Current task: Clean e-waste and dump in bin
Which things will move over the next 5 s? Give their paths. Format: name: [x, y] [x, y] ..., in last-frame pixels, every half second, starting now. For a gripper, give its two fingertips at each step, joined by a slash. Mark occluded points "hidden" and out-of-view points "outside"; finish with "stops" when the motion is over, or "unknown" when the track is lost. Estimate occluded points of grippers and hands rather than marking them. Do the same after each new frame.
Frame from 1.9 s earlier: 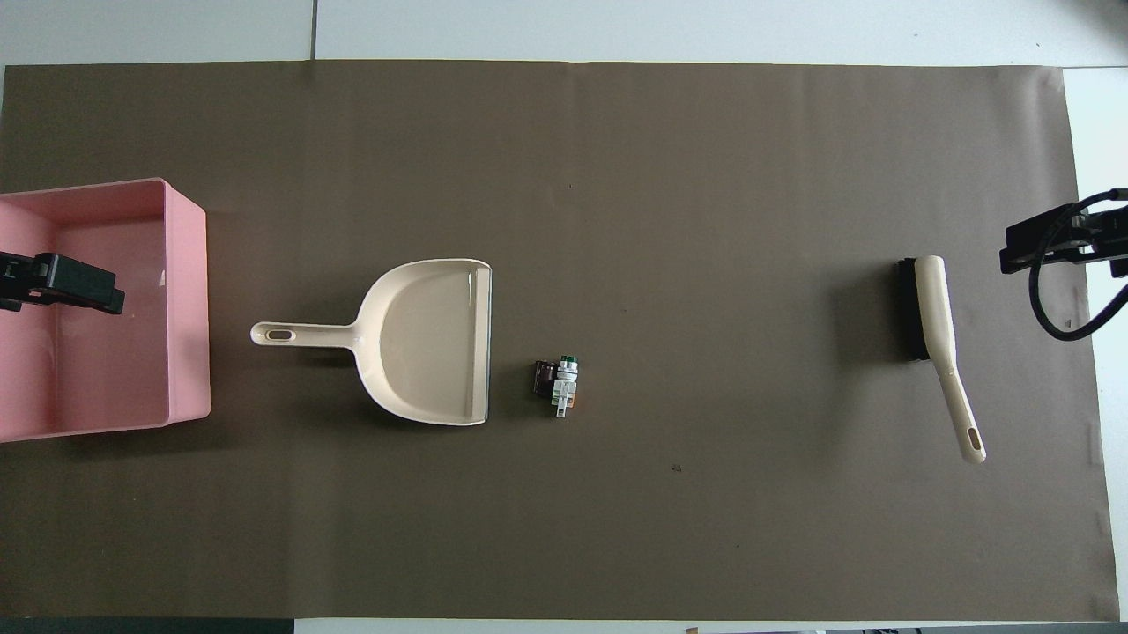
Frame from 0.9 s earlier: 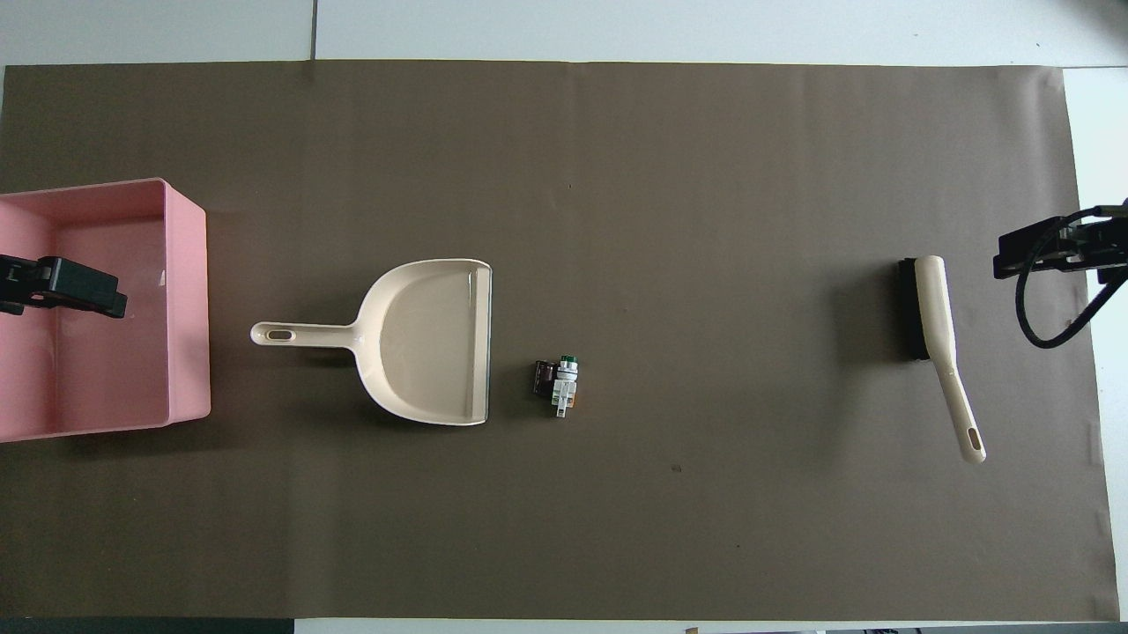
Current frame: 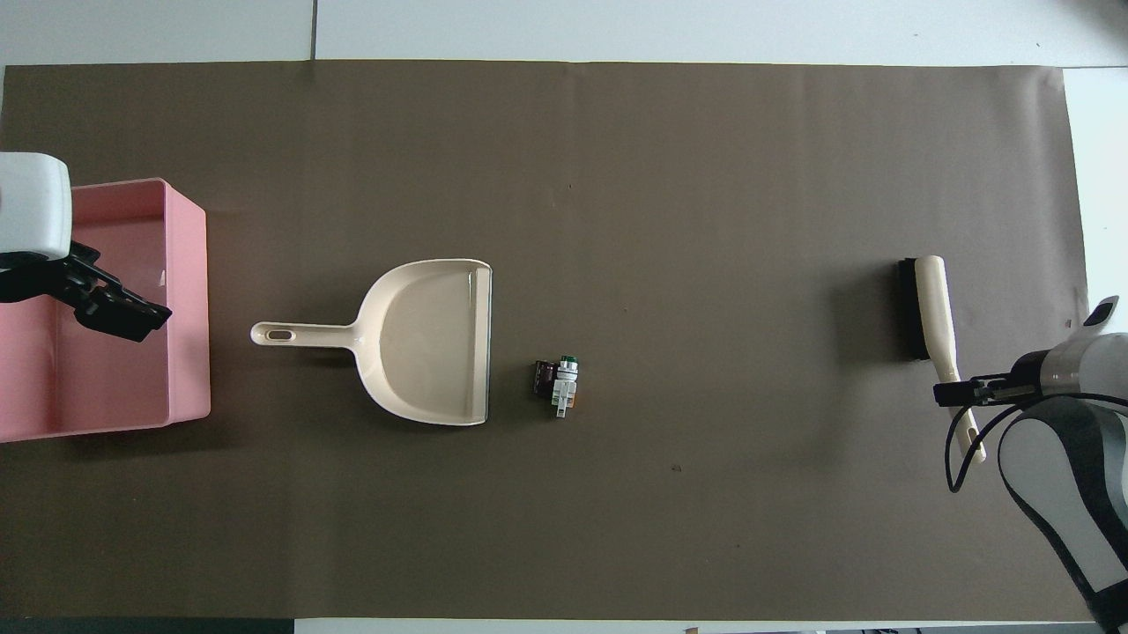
beige dustpan: [372, 342] [372, 342] [372, 342] [372, 342] [372, 342] [372, 341] [374, 338] [358, 340] [351, 342] [377, 355] [393, 359]
beige hand brush with black bristles: [943, 358] [943, 358] [943, 358] [943, 358] [946, 356] [929, 353] [846, 364] [732, 417] [640, 448] [592, 459] [527, 451]
black cylindrical capacitor: [543, 377] [543, 377] [543, 377] [543, 377] [543, 377] [543, 377] [543, 377] [543, 377] [543, 377] [532, 376] [508, 373]
grey switch with green button: [564, 386] [564, 386] [564, 386] [564, 386] [564, 386] [564, 386] [564, 386] [564, 386] [564, 386] [553, 385] [509, 381]
robot's left gripper: [146, 313]/[77, 261] [214, 320]/[187, 248] [283, 341]/[276, 274] [308, 362]/[304, 299] [323, 372]/[318, 311] [326, 363]/[323, 327] [328, 353]/[326, 330] [310, 344]/[311, 321] [297, 339]/[299, 315] [340, 357]/[342, 334] [347, 361]/[348, 338]
robot's right gripper: [1008, 384]/[940, 391] [995, 395]/[931, 403] [982, 396]/[926, 400] [971, 397]/[933, 399] [960, 397]/[943, 398] [960, 387]/[942, 388] [857, 409]/[837, 407] [735, 460]/[715, 456] [644, 489]/[626, 487] [606, 504]/[587, 503] [523, 495]/[505, 494]

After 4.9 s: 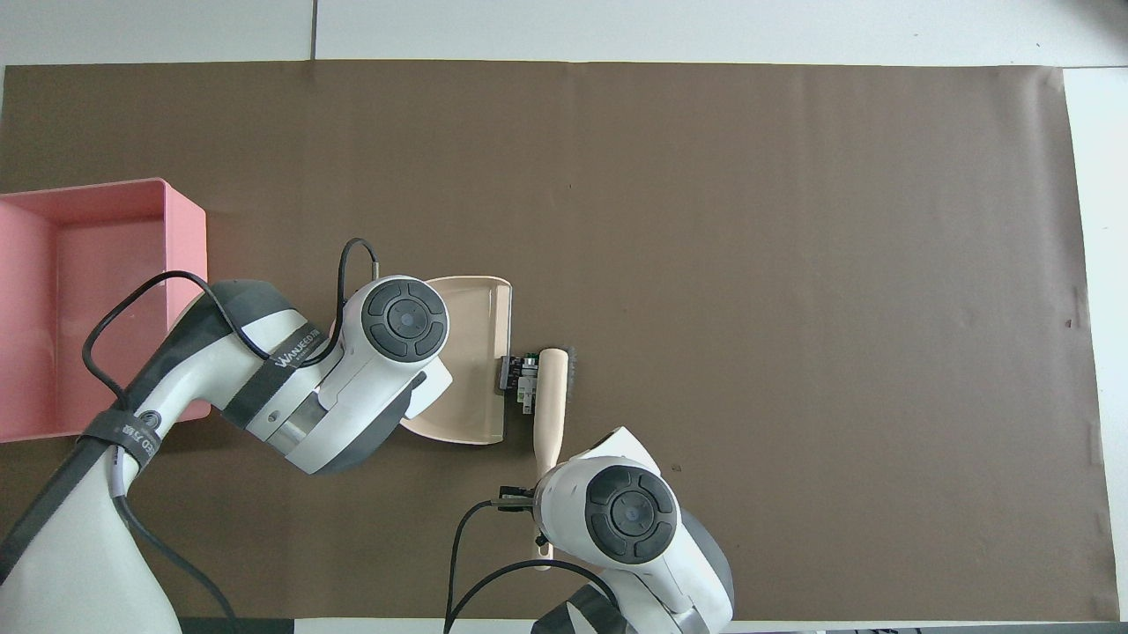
beige dustpan: [393, 359] [393, 359] [395, 361] [387, 347] [305, 321] [116, 292] [41, 291] [26, 297] [25, 305] [19, 314] [29, 311]
beige hand brush with black bristles: [548, 456] [468, 438] [475, 443] [584, 441] [810, 380] [949, 331] [962, 326] [958, 334] [950, 343] stops
black cylindrical capacitor: [508, 373] hidden hidden [409, 331] [324, 309] [148, 287] [9, 285] hidden [76, 324] [88, 385] [76, 413]
grey switch with green button: [529, 384] [452, 371] [444, 370] [438, 356] [358, 333] [176, 310] [32, 312] hidden [113, 328] [144, 337] [155, 340]
robot's left gripper: [347, 360]/[349, 337] [346, 363]/[347, 341] [347, 362]/[349, 339] [346, 350]/[347, 328] [264, 327]/[266, 302] [75, 310]/[77, 283] outside outside outside outside outside
robot's right gripper: [554, 500]/[536, 498] [461, 480]/[443, 477] [466, 489]/[447, 487] [583, 491]/[562, 489] [822, 431]/[800, 430] [968, 377]/[948, 377] [979, 368]/[961, 368] [973, 375]/[955, 376] [968, 382]/[945, 383] [1000, 360]/[932, 366] [968, 322]/[890, 320]

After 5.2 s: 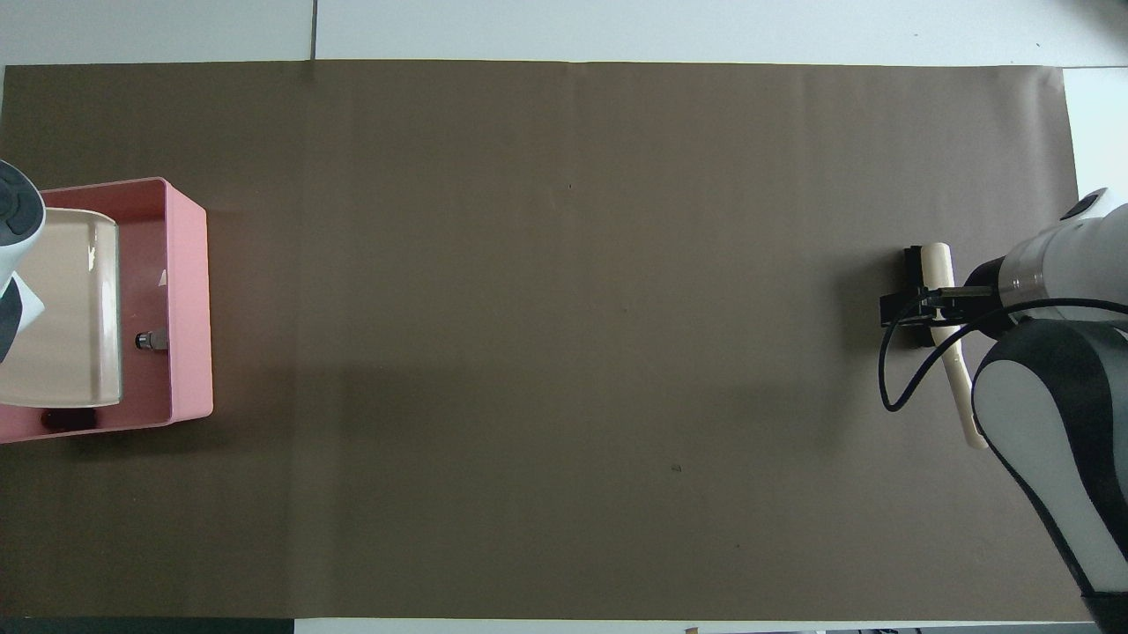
beige dustpan: [35, 308] [143, 317] [283, 347] [370, 366] [390, 371] stops
robot's left gripper: outside [42, 315]/[46, 287] [225, 352]/[228, 327] [339, 378]/[339, 354] [347, 382]/[347, 359] [351, 378]/[350, 355] [330, 376]/[322, 328] [250, 363]/[193, 313] [87, 311]/[1, 287] [59, 278]/outside [59, 280]/outside
robot's right gripper: [969, 318]/[889, 315] [1046, 303]/[953, 292] [1095, 278]/[992, 264] stops

